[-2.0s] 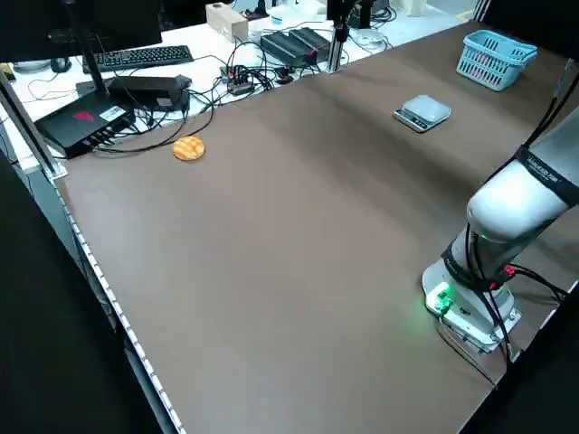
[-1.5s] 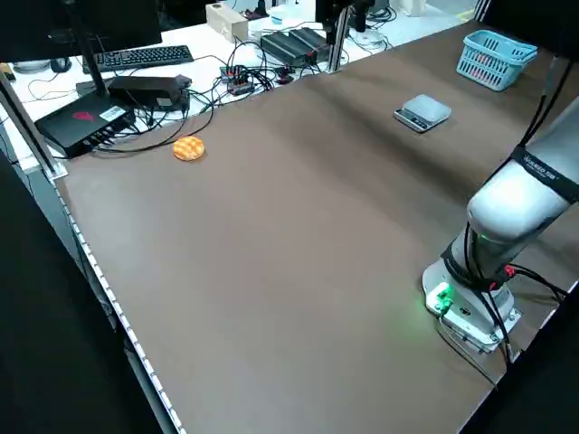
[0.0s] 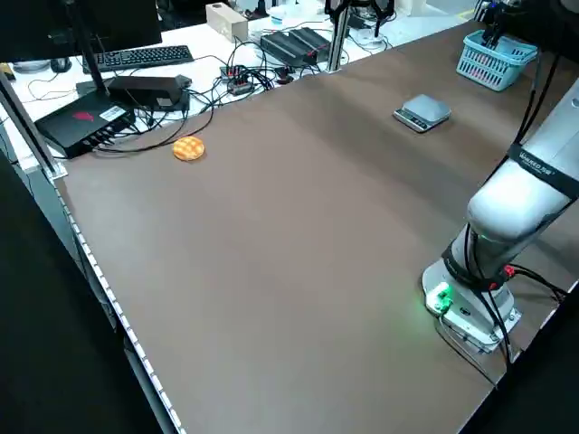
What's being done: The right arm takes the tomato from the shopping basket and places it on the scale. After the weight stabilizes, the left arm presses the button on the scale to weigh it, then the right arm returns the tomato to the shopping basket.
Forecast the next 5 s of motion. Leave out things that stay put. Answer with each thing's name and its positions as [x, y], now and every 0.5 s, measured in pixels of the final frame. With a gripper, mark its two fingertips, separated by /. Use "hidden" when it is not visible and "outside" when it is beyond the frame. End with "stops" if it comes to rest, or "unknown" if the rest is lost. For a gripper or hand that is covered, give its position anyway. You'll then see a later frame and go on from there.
orange-red tomato: hidden hidden hidden hidden hidden hidden hidden [494, 35] [474, 53] [454, 70] [440, 83]
left gripper: [336, 33]/[376, 36] [336, 35]/[372, 40] [337, 39]/[370, 45] [340, 47]/[369, 54] [343, 51]/[370, 59] [345, 52]/[372, 61] [347, 52]/[373, 61] [349, 52]/[375, 61] stops
right gripper: [481, 50]/[489, 55] [480, 54]/[488, 59] [479, 56]/[488, 62] [479, 57]/[489, 64] [481, 57]/[489, 63] [483, 53]/[490, 60] [489, 39]/[493, 46] [490, 31]/[492, 38] [470, 49]/[472, 55] [450, 66]/[453, 72] [436, 78]/[440, 84]

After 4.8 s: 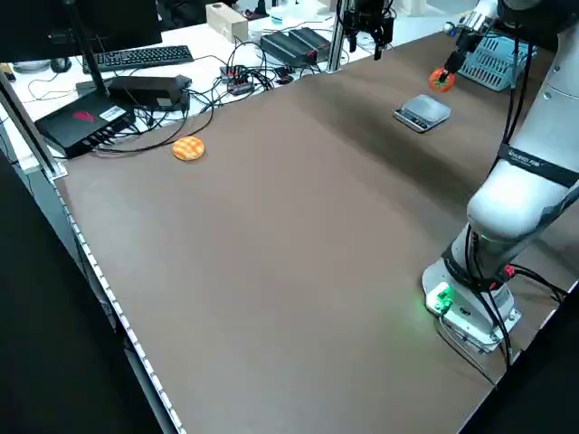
orange-red tomato: [441, 80] [437, 87] [432, 93] [430, 93] [429, 92] stops
left gripper: [352, 52]/[377, 60] [352, 52]/[377, 60] [352, 52]/[376, 61] [361, 57]/[383, 64] [371, 62]/[390, 68] [379, 66]/[397, 71] [386, 69]/[403, 73] [392, 71]/[410, 75] [403, 78]/[417, 81] [412, 88]/[423, 90] [414, 95]/[422, 97]
right gripper: [438, 76]/[441, 82] [434, 81]/[438, 88] [430, 87]/[434, 93] [428, 87]/[432, 93] [427, 86]/[431, 92] [427, 85]/[431, 90] [428, 84]/[432, 88] [430, 82]/[434, 86] [437, 76]/[441, 80] [445, 70]/[450, 73] outside

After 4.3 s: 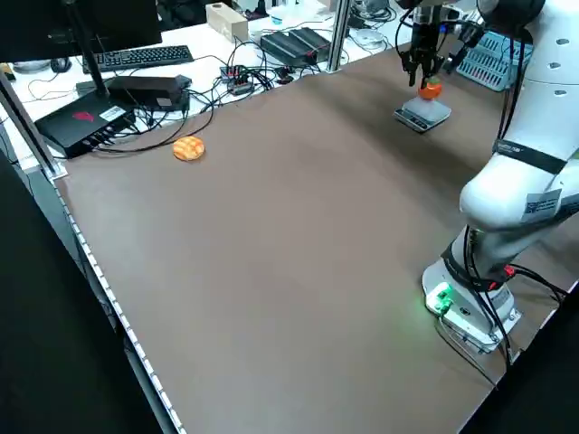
left gripper: [412, 85]/[423, 88] [414, 93]/[422, 95] [415, 100]/[421, 102] [417, 108]/[421, 108] [417, 112]/[421, 113] [417, 116]/[420, 117] [415, 118]/[418, 119] stops

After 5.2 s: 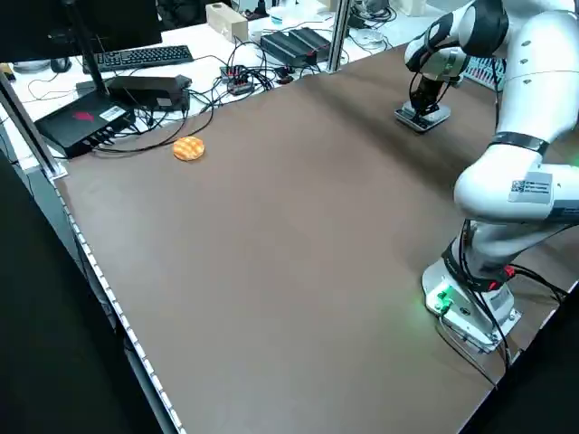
orange-red tomato: hidden hidden [430, 88] [430, 88] [430, 88] [430, 88] [430, 88] [430, 88] [430, 88] [430, 88] [434, 73]
left gripper: [413, 121]/[416, 122] [403, 96]/[407, 98] [391, 74]/[397, 77] [362, 64]/[379, 67] [333, 54]/[362, 58] [319, 44]/[355, 47] [321, 35]/[357, 35] [321, 29]/[354, 28] [328, 27]/[357, 23] [336, 25]/[362, 18] [344, 23]/[370, 16]
right gripper: outside outside outside outside outside [436, 67]/[440, 69] [431, 78]/[435, 81] [431, 79]/[434, 82] [431, 80]/[436, 83] [431, 80]/[438, 85] [434, 66]/[442, 71]

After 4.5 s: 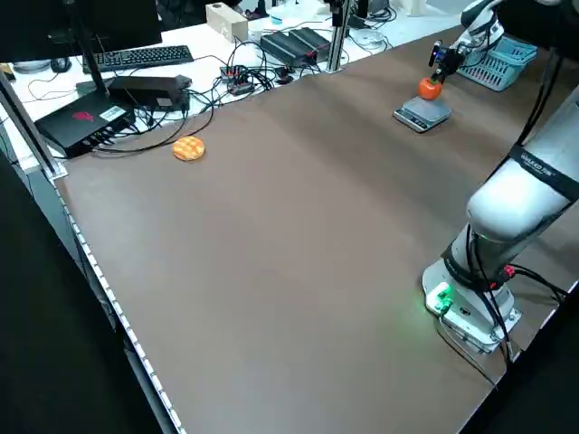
orange-red tomato: [430, 88] [434, 72] [439, 56] [450, 41] [471, 27] [484, 25] [488, 39] hidden hidden hidden hidden
left gripper: [337, 25]/[362, 17] [345, 23]/[371, 15] [353, 20]/[380, 14] [358, 18]/[386, 13] [356, 19]/[385, 12] stops
right gripper: [431, 80]/[438, 85] [435, 65]/[442, 70] [439, 50]/[447, 54] [448, 35]/[455, 40] [468, 22]/[472, 28] [480, 22]/[483, 28] [484, 35]/[486, 42] [483, 42]/[487, 48] [483, 48]/[487, 54] stops

